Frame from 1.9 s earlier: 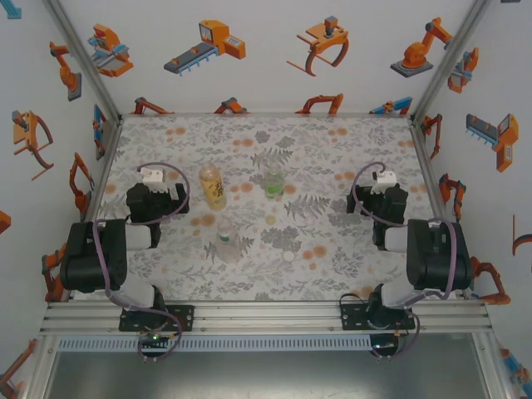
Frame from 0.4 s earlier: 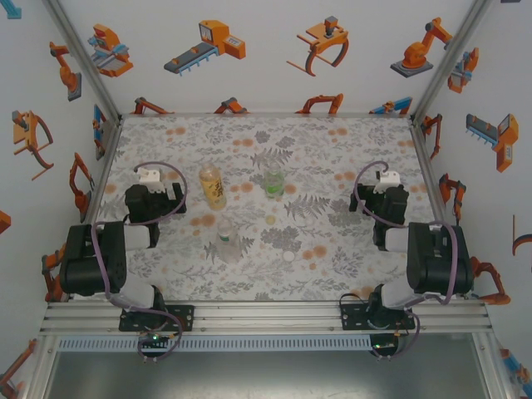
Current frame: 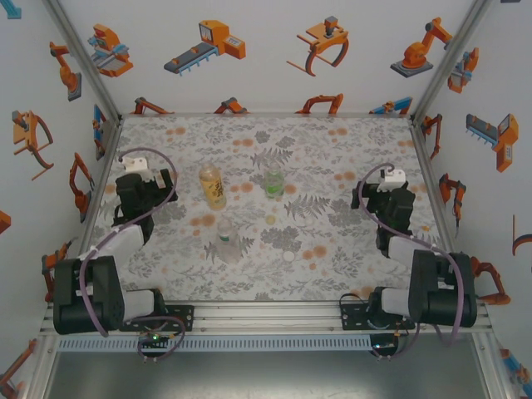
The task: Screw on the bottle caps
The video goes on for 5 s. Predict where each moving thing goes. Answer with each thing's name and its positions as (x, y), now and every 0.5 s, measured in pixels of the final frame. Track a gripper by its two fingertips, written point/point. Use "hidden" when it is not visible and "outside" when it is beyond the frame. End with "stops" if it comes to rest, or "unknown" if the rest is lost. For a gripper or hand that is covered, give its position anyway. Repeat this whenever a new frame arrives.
clear bottle with green label: (228, 241) (228, 241) (228, 241) (228, 241) (228, 241) (228, 241) (228, 241) (230, 241) (239, 239) (258, 234) (282, 229)
robot's left gripper: (142, 180)/(170, 175) (143, 171)/(172, 163) (139, 173)/(169, 168) (140, 184)/(170, 183) (144, 183)/(174, 183) (144, 182)/(174, 183) (145, 182)/(175, 183) (146, 182)/(175, 183) (153, 181)/(181, 182) (187, 171)/(210, 181) (241, 190)/(253, 218)
robot's right gripper: (358, 180)/(385, 181) (338, 181)/(360, 177) (298, 208)/(310, 192) (272, 233)/(277, 211) (232, 232)/(236, 207) (213, 238)/(216, 212) (213, 245)/(216, 223) (212, 241)/(215, 224) (219, 238)/(222, 220) (242, 233)/(247, 215) (273, 222)/(280, 206)

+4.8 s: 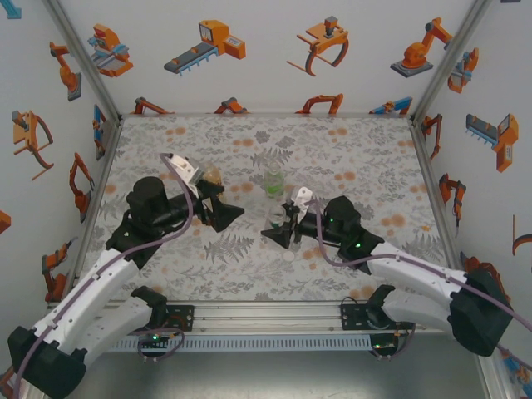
clear bottle with green label: (277, 229) (289, 229) (294, 227) (297, 224) (299, 222) (276, 211) (234, 188) (219, 189) (212, 196) stops
robot's left gripper: (223, 179)/(240, 198) (261, 204)/(265, 239) (293, 209)/(293, 247) (312, 218)/(309, 250) (312, 221)/(310, 245) (293, 207)/(295, 229) (237, 184)/(245, 203) (220, 190)/(230, 206) (211, 196)/(222, 212) stops
robot's right gripper: (262, 223)/(269, 206) (278, 216)/(285, 199) (280, 215)/(283, 197) (287, 216)/(290, 196) (289, 217)/(291, 196) (293, 217)/(298, 191) (275, 212)/(286, 199) (278, 225)/(292, 220) (279, 234)/(294, 232) (278, 240)/(292, 237) (277, 241)/(291, 239)

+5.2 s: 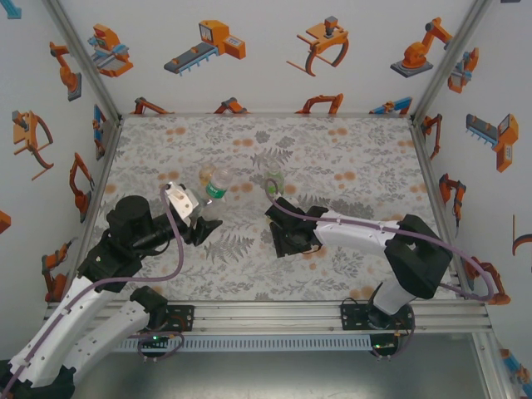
clear bottle with green label: (213, 196) (213, 196) (213, 196) (213, 197) (212, 197) (212, 198) (212, 198) (212, 198) (213, 198) (219, 200) (229, 211)
robot's left gripper: (211, 197)/(222, 213) (211, 197)/(222, 213) (211, 197)/(222, 213) (211, 197)/(222, 213) (211, 198)/(222, 214) (210, 198)/(221, 214) (209, 198)/(221, 214) (209, 198)/(221, 214) (211, 198)/(222, 214) (220, 201)/(229, 218) (229, 210)/(235, 228)
robot's right gripper: (277, 241)/(291, 239) (277, 244)/(291, 241) (280, 243)/(286, 242) (273, 240)/(278, 240) (271, 236)/(280, 239) (266, 237)/(279, 237) (268, 241)/(282, 237) (267, 242)/(279, 238) (267, 242)/(278, 238) (275, 237)/(287, 233) (276, 223)/(285, 215)

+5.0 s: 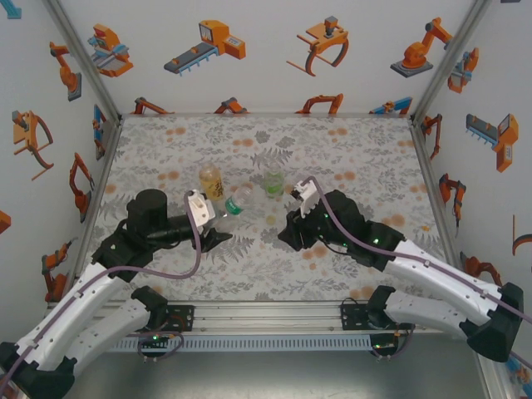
clear bottle with green label: (229, 211) (236, 224) (242, 235) (244, 242) (244, 245) (243, 246) (242, 248) (240, 247) (238, 245) (235, 238) (235, 232)
white bottle cap: hidden hidden (274, 235) (271, 236) (270, 238) (269, 240) (267, 241) (265, 241) (263, 240) hidden hidden
robot's left gripper: (229, 210)/(235, 229) (237, 229)/(240, 249) (238, 233)/(240, 252) (239, 241)/(239, 260) (238, 242)/(238, 262) (238, 243)/(238, 263) (236, 246)/(236, 265) (234, 245)/(234, 264) (232, 244)/(233, 264) (225, 236)/(228, 254) (224, 230)/(228, 248)
robot's right gripper: (276, 223)/(285, 215) (275, 236)/(278, 221) (269, 237)/(270, 220) (265, 240)/(265, 223) (263, 242)/(263, 226) (263, 243)/(262, 227) (260, 245)/(259, 229) (258, 243)/(257, 227) (254, 235)/(257, 222) (253, 213)/(259, 209) (256, 204)/(264, 204)

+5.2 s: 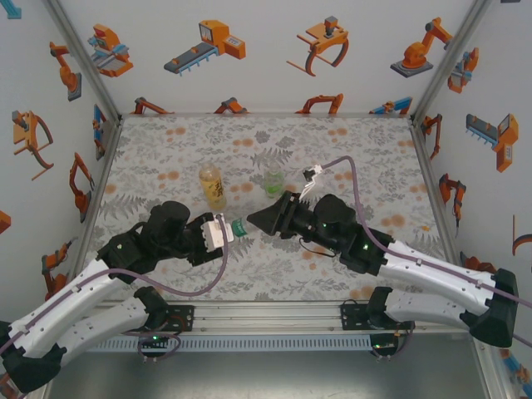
clear bottle with green label: (234, 230) (237, 232) (240, 243) (243, 248) (244, 250) (244, 251) (244, 251) (246, 254) (248, 258) stops
white bottle cap: hidden hidden (264, 237) (267, 243) (269, 245) (269, 245) (269, 246) (272, 249) (274, 253) stops
robot's left gripper: (224, 228)/(228, 246) (228, 228)/(232, 247) (237, 238)/(238, 258) (240, 244)/(240, 264) (242, 246)/(240, 266) (241, 247)/(240, 267) (242, 247)/(240, 267) (244, 249)/(241, 269) (246, 252)/(243, 272) (249, 258)/(244, 277) (247, 259)/(242, 279)
robot's right gripper: (258, 201)/(265, 203) (253, 199)/(265, 200) (265, 213)/(278, 199) (269, 256)/(269, 226) (262, 258)/(260, 231) (260, 254)/(259, 233) (261, 251)/(260, 234) (267, 262)/(262, 245) (275, 269)/(268, 253) (279, 274)/(271, 259) (276, 273)/(268, 257)

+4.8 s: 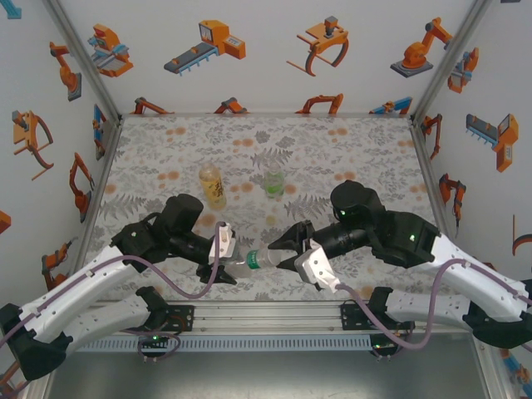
clear bottle with green label: (249, 261) (248, 261) (249, 261) (250, 258) (246, 255) (244, 250) (244, 245) (243, 234) (243, 230) stops
white bottle cap: (274, 256) (273, 256) (275, 255) (275, 249) (271, 245) (269, 241) (269, 235) (268, 225) hidden hidden hidden
robot's left gripper: (247, 259)/(242, 278) (246, 260)/(241, 279) (249, 261)/(242, 279) (250, 265)/(242, 281) (245, 257)/(239, 275) (244, 249)/(240, 268) (245, 244)/(242, 263) (242, 233)/(241, 252) (239, 229)/(240, 248) stops
robot's right gripper: (277, 274)/(268, 258) (275, 273)/(267, 257) (277, 272)/(270, 256) (279, 271)/(272, 256) (275, 269)/(267, 252) (271, 263)/(264, 241) (267, 254)/(262, 228) (264, 227)/(270, 202) (263, 202)/(279, 194) (264, 199)/(277, 198) (261, 202)/(271, 202)

